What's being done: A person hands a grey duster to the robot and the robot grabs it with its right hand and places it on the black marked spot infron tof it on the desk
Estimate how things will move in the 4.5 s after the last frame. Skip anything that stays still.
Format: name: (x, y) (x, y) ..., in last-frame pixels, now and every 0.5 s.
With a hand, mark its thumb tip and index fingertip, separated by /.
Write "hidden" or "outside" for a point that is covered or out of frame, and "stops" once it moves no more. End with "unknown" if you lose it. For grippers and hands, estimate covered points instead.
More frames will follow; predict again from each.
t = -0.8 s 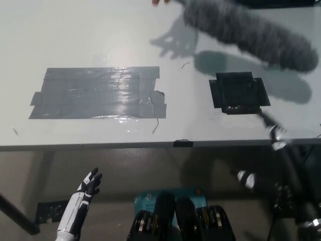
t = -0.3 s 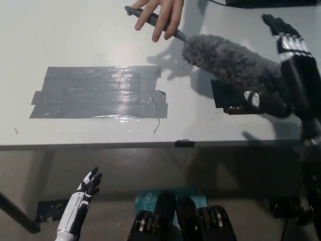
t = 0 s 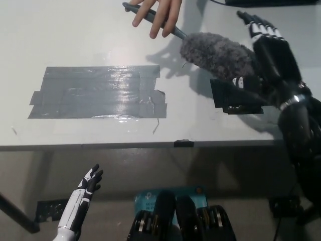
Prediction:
grey fluffy duster: (225, 57) (228, 51) (243, 37) (248, 26) (245, 40) (249, 86) (248, 93) (248, 93) (245, 93) (248, 93)
left robot hand: (97, 165)/(102, 171) (98, 164)/(103, 170) (99, 162)/(103, 168) (100, 162)/(104, 168) (99, 159)/(103, 165) (100, 157)/(104, 164) (100, 155)/(105, 161) (101, 157)/(105, 163) (100, 176)/(105, 182) (101, 181)/(105, 187)
right robot hand: (226, 80)/(239, 13) (226, 74)/(230, 20) (241, 59)/(238, 9) (249, 47)/(248, 3) (255, 59)/(253, 23) (257, 67)/(244, 28) outside (253, 84)/(273, 0) (233, 203)/(250, 135) (225, 216)/(242, 170)
human hand: (127, 10)/(134, 26) (130, 1)/(133, 13) (170, 1)/(168, 8) outside outside outside outside outside outside outside

